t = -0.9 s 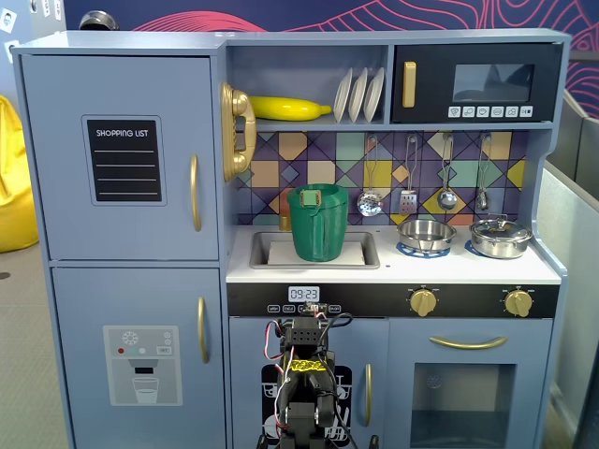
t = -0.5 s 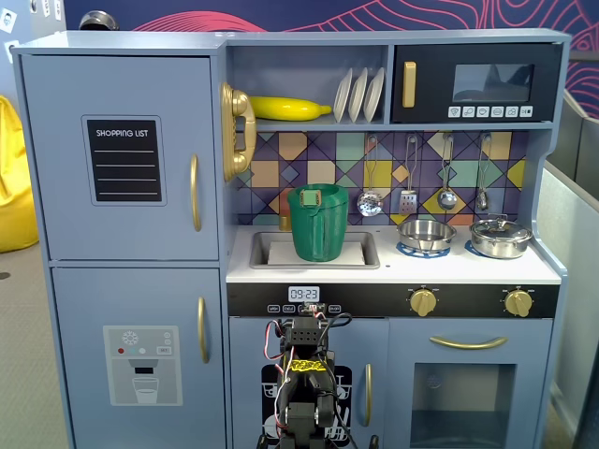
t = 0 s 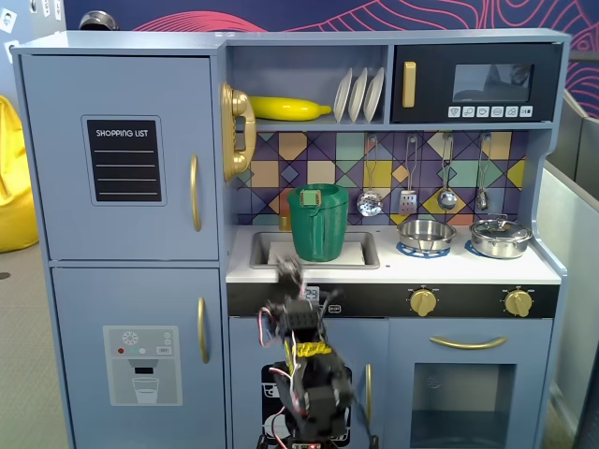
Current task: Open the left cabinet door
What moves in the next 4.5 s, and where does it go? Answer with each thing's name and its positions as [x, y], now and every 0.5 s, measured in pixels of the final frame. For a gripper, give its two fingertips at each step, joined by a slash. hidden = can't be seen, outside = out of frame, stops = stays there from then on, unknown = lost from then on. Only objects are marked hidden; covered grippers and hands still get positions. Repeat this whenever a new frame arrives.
blue cabinet door with shopping list: [122, 157] [122, 157] [122, 157] [121, 160] [120, 162] [120, 162] [95, 174] [72, 184] stops
gripper: [292, 327]/[289, 327] [227, 216]/[214, 219] [208, 191]/[195, 195] [182, 193]/[169, 198] [207, 203]/[196, 207] [234, 188]/[233, 188] [176, 212]/[176, 212] [194, 245]/[193, 245] [310, 362]/[310, 362] [313, 402]/[313, 402]

